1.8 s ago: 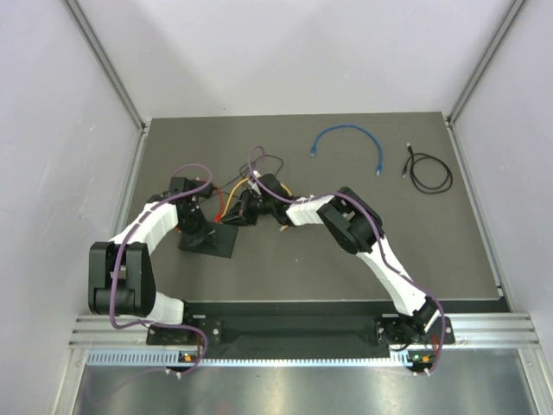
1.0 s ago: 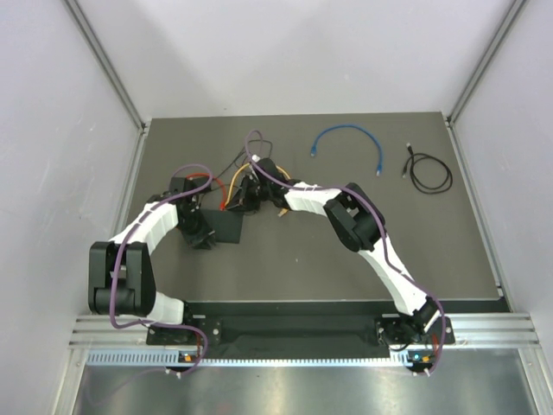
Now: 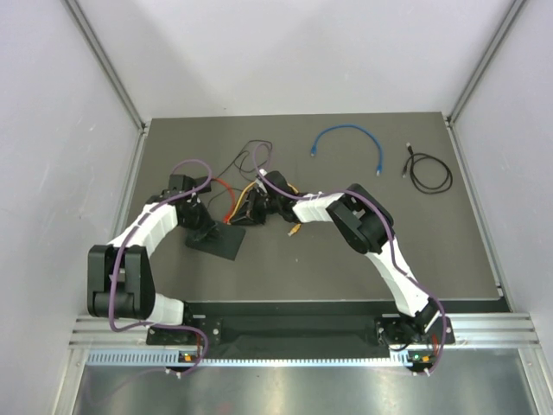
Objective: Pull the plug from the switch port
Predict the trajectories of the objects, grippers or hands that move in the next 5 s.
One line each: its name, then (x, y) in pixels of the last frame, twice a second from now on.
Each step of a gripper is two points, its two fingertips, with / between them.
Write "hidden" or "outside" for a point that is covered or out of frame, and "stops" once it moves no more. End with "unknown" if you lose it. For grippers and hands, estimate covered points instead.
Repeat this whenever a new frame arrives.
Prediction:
robot's right gripper: (231, 223)/(231, 223) (230, 223)/(230, 223) (229, 222)/(229, 222) (230, 221)/(230, 221) (233, 221)/(233, 221) (241, 217)/(241, 217) (231, 221)/(233, 222) (227, 222)/(230, 224) (226, 222)/(229, 223) stops

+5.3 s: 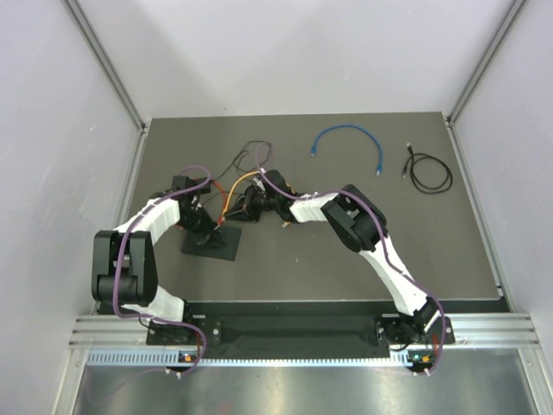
yellow ethernet cable: (259, 189) (260, 177) (282, 148) (323, 119) (342, 130) (345, 138) (345, 141) stops
robot's left gripper: (221, 246)/(225, 243) (220, 245)/(224, 242) (217, 242)/(221, 239) (217, 239)/(221, 236) (218, 239)/(222, 236) (218, 239)/(222, 237) (218, 238)/(222, 236) (211, 239)/(216, 236) (198, 238)/(203, 235) stops
robot's right gripper: (226, 216)/(226, 216) (239, 217)/(239, 217) (252, 193)/(252, 193) (302, 144)/(302, 144) (317, 152)/(317, 152) (314, 164)/(314, 164) (312, 164)/(317, 167) (314, 170)/(325, 173) (254, 189)/(263, 190) (224, 213)/(229, 216) (223, 218)/(228, 220)

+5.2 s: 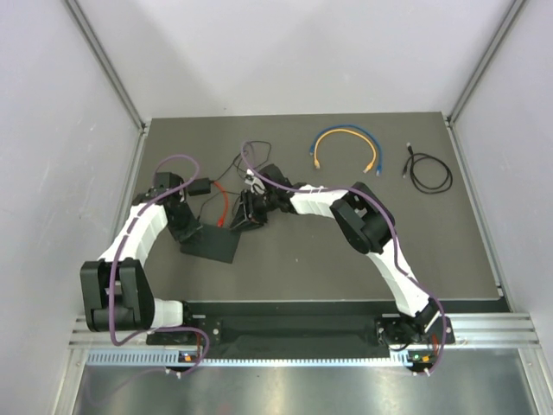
robot's left gripper: (196, 240)/(201, 237) (196, 241)/(201, 239) (198, 244)/(202, 241) (203, 250)/(206, 247) stops
robot's right gripper: (230, 229)/(236, 231) (231, 243)/(237, 244) (222, 230)/(228, 233) (219, 229)/(224, 232) (217, 231)/(223, 234) (217, 232)/(221, 235) (217, 233)/(220, 235) (219, 235)/(219, 235) (217, 232)/(217, 233) stops

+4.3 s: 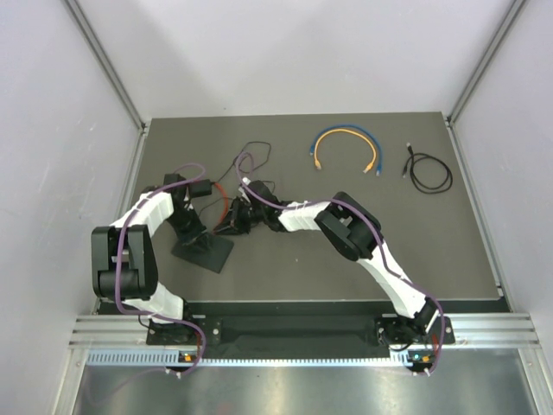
red ethernet cable: (202, 198) (202, 198) (207, 186) (208, 187) (217, 184) (225, 163) (217, 130) (254, 122) (263, 128) (245, 151) (230, 175)
black power adapter with cord: (200, 188) (200, 188) (200, 188) (200, 188) (206, 194) (218, 193) (226, 189) stops
robot's left gripper: (204, 250)/(208, 248) (204, 250)/(208, 247) (204, 250)/(208, 247) (205, 250)/(209, 247) (202, 248)/(206, 246) (200, 244)/(204, 242) (200, 244)/(205, 241) (201, 244)/(205, 241) (204, 242)/(210, 239) (218, 223)/(224, 217) (206, 166)/(216, 141)
robot's right gripper: (216, 231)/(217, 231) (217, 229)/(218, 230) (223, 214)/(224, 214) (232, 212)/(232, 212) (240, 209)/(240, 210) (224, 144)/(224, 145) (225, 128)/(225, 128) (272, 133)/(272, 133) (282, 140)/(283, 140) (242, 162)/(243, 162) (253, 188)/(253, 187)

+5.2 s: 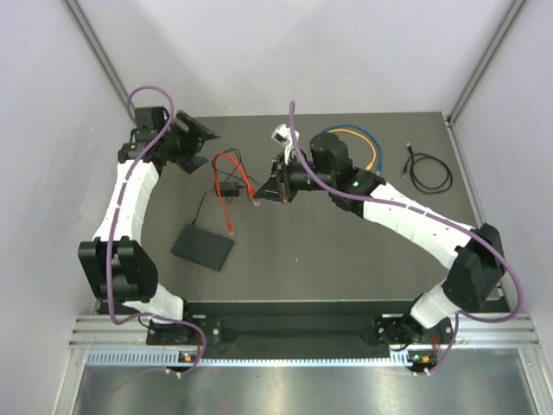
red ethernet cable: (229, 182) (229, 188) (231, 194) (236, 194) (243, 174) (237, 152) (235, 145) (250, 137) (282, 133) (316, 141) (320, 152)
robot's left gripper: (206, 158)/(218, 135) (220, 154)/(234, 144) (229, 159)/(243, 160) (234, 176)/(234, 176) (207, 166)/(207, 166) (201, 172)/(201, 172) (205, 171)/(205, 171) (208, 171)/(208, 171) (213, 163)/(213, 163) (223, 167)/(223, 167) (230, 159)/(230, 159)
robot's right gripper: (254, 195)/(254, 194) (256, 202)/(256, 201) (260, 208)/(260, 208) (261, 207)/(261, 207) (288, 167)/(288, 167) (269, 144)/(270, 144) (251, 150)/(251, 150) (254, 134)/(254, 134) (323, 122)/(324, 123) (348, 142)/(348, 143) (358, 150)/(361, 151)

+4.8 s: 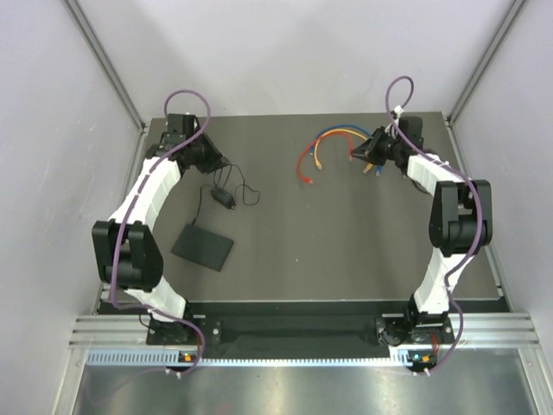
black network switch: (202, 248) (202, 248) (202, 248) (202, 248) (202, 248) (202, 248) (202, 248) (202, 248) (202, 248) (208, 251) (223, 259)
robot's left gripper: (228, 162)/(228, 162) (223, 157)/(236, 148) (195, 163)/(215, 152) (165, 222)/(181, 207) (169, 228)/(169, 228) (172, 233)/(172, 233) (184, 234)/(184, 234) (191, 242)/(191, 242) (172, 222)/(172, 222) (183, 231)/(183, 231) (199, 241)/(199, 241)
robot's right gripper: (353, 153)/(354, 154) (363, 150)/(373, 155) (316, 151)/(332, 153) (235, 180)/(244, 179) (216, 219)/(217, 219) (227, 237)/(229, 236) (233, 231)/(235, 231) (235, 233)/(237, 233) (235, 234)/(237, 234) (235, 237)/(237, 237) (233, 238)/(236, 238)

